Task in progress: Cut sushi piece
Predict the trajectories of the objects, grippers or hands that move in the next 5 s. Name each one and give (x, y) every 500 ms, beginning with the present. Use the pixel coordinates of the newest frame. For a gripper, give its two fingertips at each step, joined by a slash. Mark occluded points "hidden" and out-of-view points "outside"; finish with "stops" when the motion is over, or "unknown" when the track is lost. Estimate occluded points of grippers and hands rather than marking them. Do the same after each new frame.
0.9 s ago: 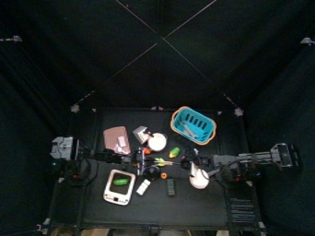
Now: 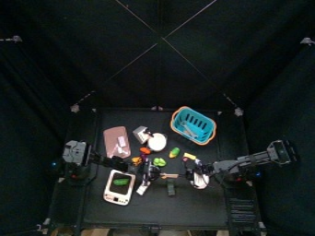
beige toy knife: (170, 176) (169, 179) (169, 181) stops
left gripper: (166, 175)/(166, 177) (165, 178)/(164, 180) (164, 180)/(164, 182) stops

